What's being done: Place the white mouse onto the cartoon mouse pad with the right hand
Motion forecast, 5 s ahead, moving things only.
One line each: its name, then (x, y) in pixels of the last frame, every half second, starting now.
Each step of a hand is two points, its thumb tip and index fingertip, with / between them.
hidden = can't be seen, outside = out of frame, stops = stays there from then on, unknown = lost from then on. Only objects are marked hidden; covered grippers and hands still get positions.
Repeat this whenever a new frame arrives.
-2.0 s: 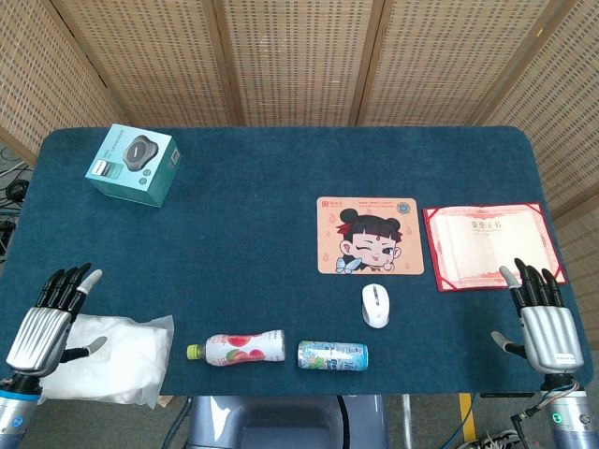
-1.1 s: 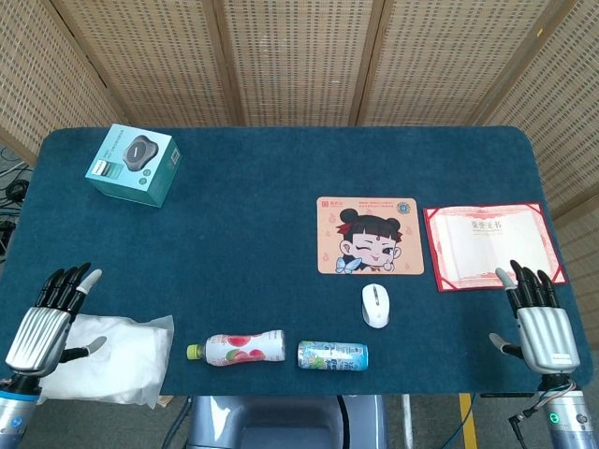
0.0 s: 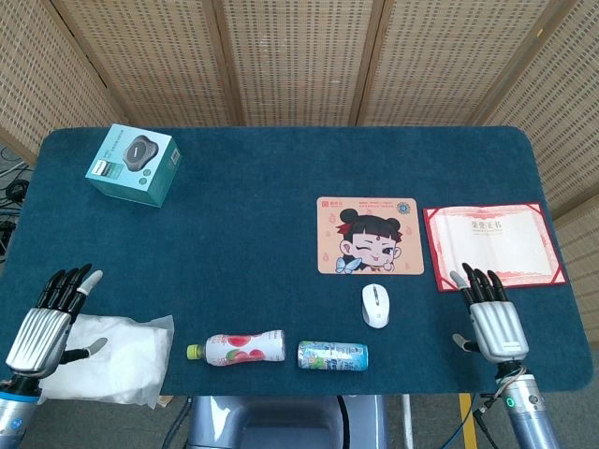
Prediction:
right robot hand: (454, 335)/(451, 272) (428, 328)/(423, 267) (410, 317)/(408, 256) (397, 315)/(396, 257) (392, 319)/(390, 260) (387, 322)/(385, 263) (380, 322)/(376, 264) (375, 320)/(370, 263) (367, 318)/(360, 261) (360, 316)/(352, 259) (357, 311)/(349, 253)

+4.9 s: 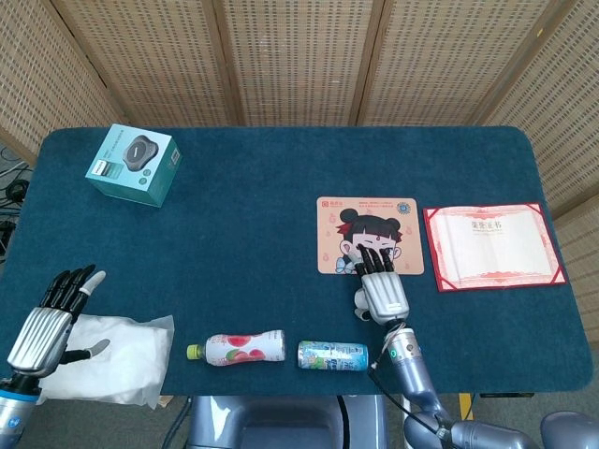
white computer mouse: (373, 297) (373, 297) (374, 298) (374, 298) (375, 298) (375, 298) (375, 300) (375, 300) (374, 292) (372, 278) (372, 261)
right robot hand: (357, 311)/(349, 253) (358, 313)/(348, 256) (369, 319)/(358, 269) (375, 318)/(362, 275) (379, 314)/(368, 275) (382, 312)/(373, 275) (378, 314)/(370, 277) (379, 314)/(369, 277) (378, 306)/(367, 270) (377, 291)/(361, 259) (376, 274)/(358, 243)

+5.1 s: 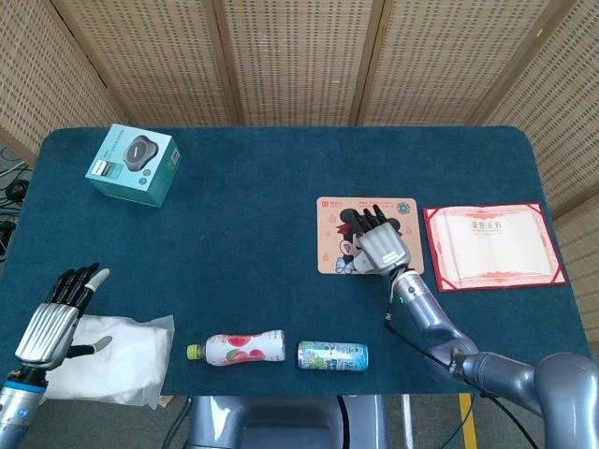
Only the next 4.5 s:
white computer mouse: (372, 257) (366, 243) (359, 244) (356, 243) stops
right robot hand: (376, 270)/(358, 239) (372, 256)/(351, 225) (365, 257)/(339, 229) (361, 258)/(331, 231) (361, 259)/(322, 218) (371, 251)/(342, 208) (424, 271)/(400, 206) (462, 301)/(463, 238) (481, 326)/(490, 263) (487, 332)/(499, 269)

